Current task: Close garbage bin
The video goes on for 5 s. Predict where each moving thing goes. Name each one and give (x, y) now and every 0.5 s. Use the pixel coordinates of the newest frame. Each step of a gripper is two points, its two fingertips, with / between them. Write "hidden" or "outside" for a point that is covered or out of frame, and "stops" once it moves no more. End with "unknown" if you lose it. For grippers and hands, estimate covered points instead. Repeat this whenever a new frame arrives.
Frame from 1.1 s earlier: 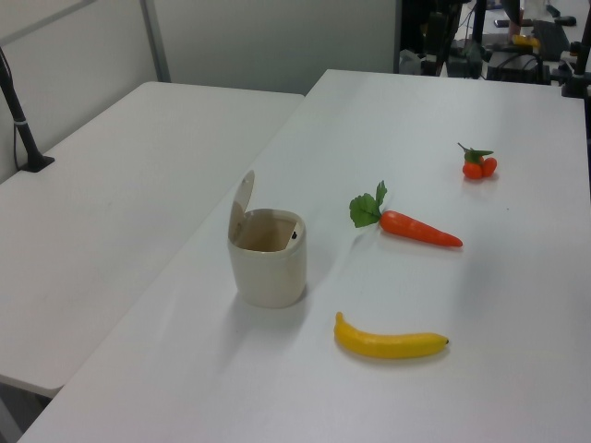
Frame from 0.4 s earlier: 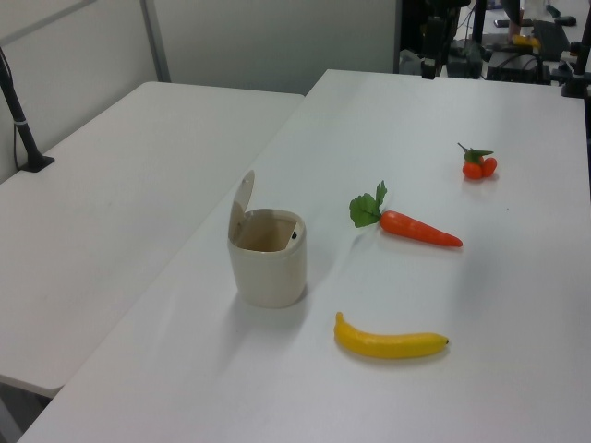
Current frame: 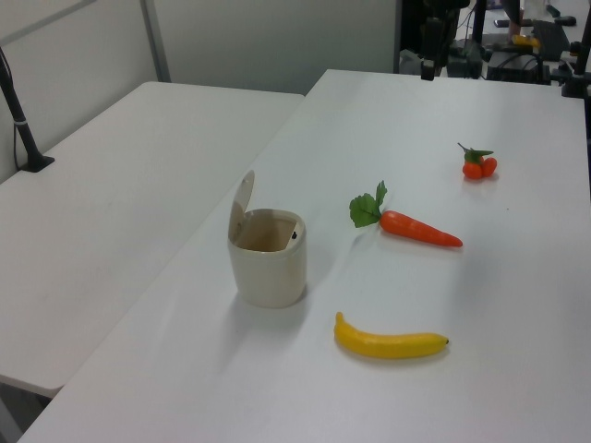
gripper: (440, 67)/(428, 80) (434, 77)/(425, 86) (430, 84)/(427, 86) (427, 87)/(427, 87) (426, 89)/(426, 89) (405, 89)/(405, 90) (350, 91)/(350, 91) (300, 103)/(300, 104) (266, 128)/(266, 128) (250, 155)/(250, 155) (247, 167)/(246, 168)

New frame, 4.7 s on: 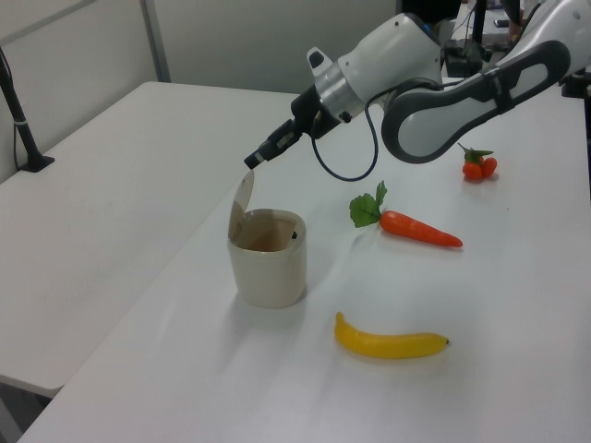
gripper: (248, 163)/(248, 164) (246, 167)/(246, 167) (247, 180)/(247, 180) (262, 205)/(262, 206) (275, 217)/(275, 218) (280, 228)/(280, 228) (282, 231)/(282, 231) (282, 227)/(282, 228) (300, 176)/(300, 176) (385, 119)/(379, 129) (467, 62)/(456, 79)

